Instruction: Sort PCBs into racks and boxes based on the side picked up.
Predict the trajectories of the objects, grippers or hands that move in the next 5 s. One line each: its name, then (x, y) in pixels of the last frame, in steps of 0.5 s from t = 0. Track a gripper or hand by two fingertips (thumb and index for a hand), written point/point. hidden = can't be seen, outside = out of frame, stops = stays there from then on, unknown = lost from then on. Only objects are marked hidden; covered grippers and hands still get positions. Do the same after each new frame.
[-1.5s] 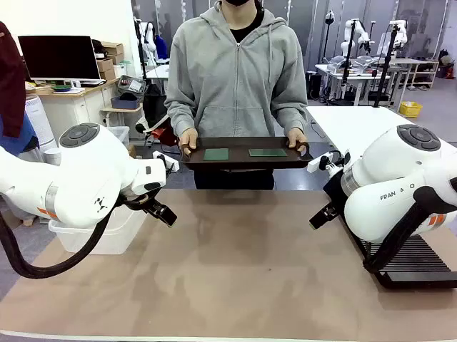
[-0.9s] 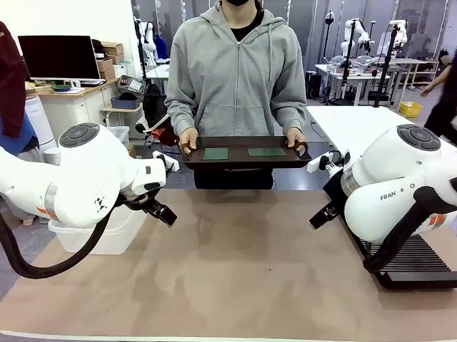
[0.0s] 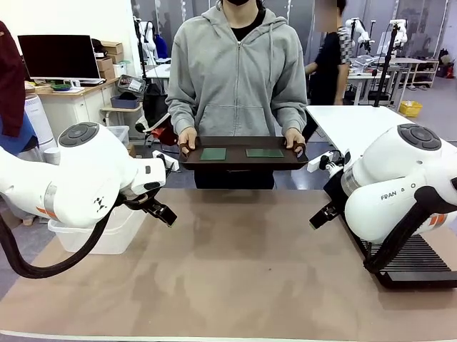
robot's left gripper: (171, 226)/(149, 211) (178, 231)/(156, 217) (178, 207)/(162, 196) (136, 163)/(129, 150) (93, 130)/(90, 111) (90, 127)/(88, 109) (90, 125)/(87, 106) (85, 112)/(83, 94) (78, 107)/(77, 89) (71, 101)/(70, 83) (69, 100)/(69, 81)
robot's right gripper: (335, 211)/(314, 226) (334, 209)/(313, 225) (332, 190)/(313, 202) (367, 137)/(352, 149) (407, 106)/(393, 118) (413, 102)/(398, 113) (413, 102)/(399, 113) (431, 83)/(420, 88) (447, 71)/(438, 74) outside outside

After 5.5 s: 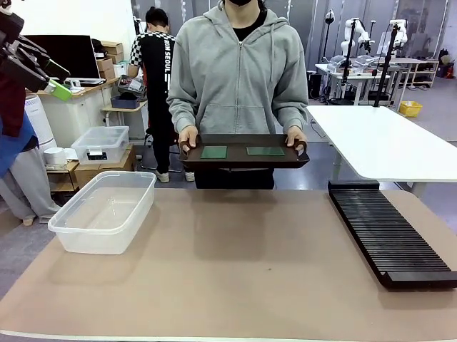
green circuit board: (214, 152) (213, 152) (209, 149) (200, 133) (189, 110) (174, 110) (166, 110) (172, 115) (176, 117) (177, 120) (175, 122)
hand on the left: (193, 146)/(187, 150) (195, 139)/(179, 144) (215, 138)/(187, 143) (216, 128)/(190, 131) (201, 110)/(186, 110) (179, 105)/(164, 111) (173, 105)/(159, 112) (176, 108)/(164, 117) (180, 111)/(168, 119) (181, 113)/(168, 121) (179, 114)/(166, 122)
hand on the right: (289, 145)/(298, 149) (288, 144)/(298, 147) (285, 141)/(295, 144) (287, 140)/(297, 142) (292, 140)/(303, 142) (286, 138)/(297, 140) (286, 136)/(298, 138) (286, 140)/(297, 142) (289, 141)/(300, 143) (291, 142)/(301, 145) (291, 144)/(301, 147)
robot's left gripper: (69, 100)/(68, 80) (69, 100)/(68, 80) (69, 100)/(68, 80) (69, 100)/(68, 80) (69, 100)/(68, 80) (69, 100)/(68, 80) (69, 100)/(68, 80) (69, 100)/(68, 80) (78, 107)/(82, 108) (112, 82)/(107, 108) (127, 87)/(119, 114)

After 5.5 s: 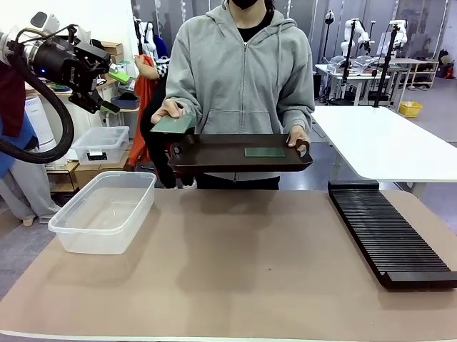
green circuit board: (173, 124) (173, 125) (172, 123) (172, 123) (172, 121) (169, 115) stops
hand on the left: (176, 116)/(163, 123) (176, 117)/(163, 123) (176, 116)/(162, 122) (176, 115)/(162, 121) (176, 113)/(162, 119) (175, 107)/(161, 113) stops
robot's left gripper: (128, 85)/(120, 112) (144, 91)/(138, 121) (153, 98)/(149, 129) (163, 108)/(161, 131) (167, 114)/(167, 125) (166, 119)/(166, 120) stops

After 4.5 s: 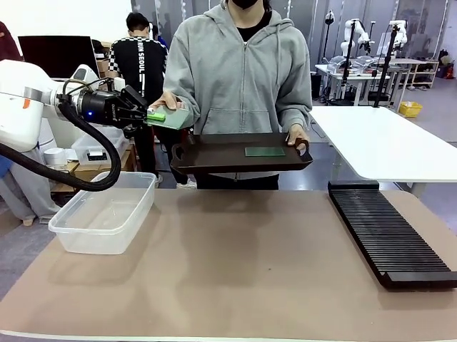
green circuit board: (168, 117) (168, 117) (168, 117) (168, 117) (165, 120) (148, 126) (117, 145) (102, 164) (106, 170) (105, 169) (111, 183)
green circuit board: (265, 151) (259, 148) (255, 149) (254, 149) (262, 149) (267, 150) (268, 149) (270, 148) (273, 149) stops
dark brown tray: (241, 152) (236, 150) (231, 150) (230, 152) (238, 151) (243, 150) (244, 149) (246, 149) (250, 149) stops
hand on the left: (174, 108)/(160, 115) (173, 108)/(159, 113) (171, 106)/(156, 110) (172, 127)/(166, 140) (180, 141)/(175, 150) (186, 145)/(181, 150) (187, 143)/(183, 148) (189, 142)/(185, 147) (192, 141)/(188, 146) stops
hand on the right: (290, 144)/(300, 148) (284, 141)/(293, 144) (280, 141)/(289, 144) (281, 141)/(289, 144) (288, 142)/(298, 145) (293, 143)/(303, 147) (294, 143)/(303, 146) (295, 143)/(305, 146) (298, 145)/(308, 148) stops
robot's left gripper: (164, 121)/(164, 121) (164, 121)/(164, 121) (164, 121)/(164, 122) (164, 121)/(164, 122) (164, 121)/(164, 122) (142, 131)/(141, 132) (105, 147)/(105, 147) (98, 171)/(97, 171) (101, 173)/(101, 174) (101, 173)/(100, 173) (106, 186)/(106, 186)

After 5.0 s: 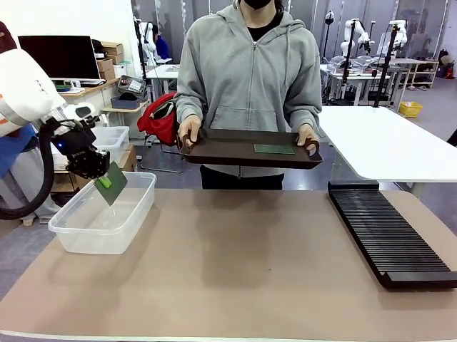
green circuit board: (111, 183) (113, 199) (117, 211) (119, 221) (119, 229) stops
robot's left gripper: (106, 186)/(106, 186) (110, 203)/(109, 203) (114, 216)/(113, 216) (120, 221)/(113, 223) (124, 215)/(104, 220) (112, 204)/(88, 207) (112, 201)/(87, 205) (112, 202)/(87, 205) (113, 199)/(88, 202) (95, 165)/(76, 164) (80, 114)/(71, 111)

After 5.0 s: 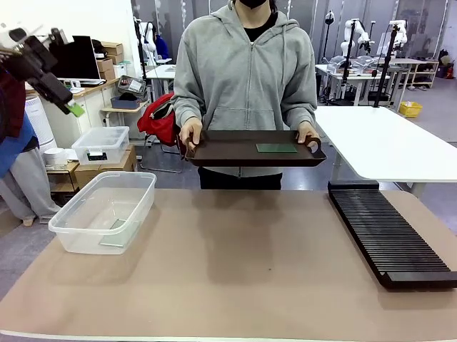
green circuit board: (276, 148) (276, 147) (276, 148) (276, 148) (276, 147) (277, 144) (278, 138) (273, 127) (288, 75) (324, 81) (315, 99)
dark brown tray: (254, 148) (253, 148) (255, 148) (255, 148) (255, 148) (255, 144) (258, 138) (255, 137) (254, 141) (249, 139) (225, 135)
hand on the left: (196, 143)/(192, 148) (196, 143)/(191, 147) (198, 144)/(193, 149) (197, 145)/(193, 150) (197, 144)/(193, 149) (199, 140)/(193, 145) (201, 137)/(195, 142) (199, 134)/(193, 139) (199, 135)/(193, 140) (194, 133)/(189, 137) (175, 132)/(168, 136)
hand on the right: (301, 142)/(311, 145) (300, 141)/(311, 144) (300, 141)/(311, 144) (300, 141)/(311, 144) (300, 141)/(311, 144) (297, 139)/(307, 143) (284, 133)/(291, 139) (277, 121)/(277, 123) (292, 77)/(289, 76) (320, 82)/(315, 86) (314, 96)/(304, 102)
robot's left gripper: (80, 114)/(71, 111) (65, 80)/(62, 77) (66, 81)/(63, 79) (66, 77)/(63, 75) (64, 63)/(63, 63) stops

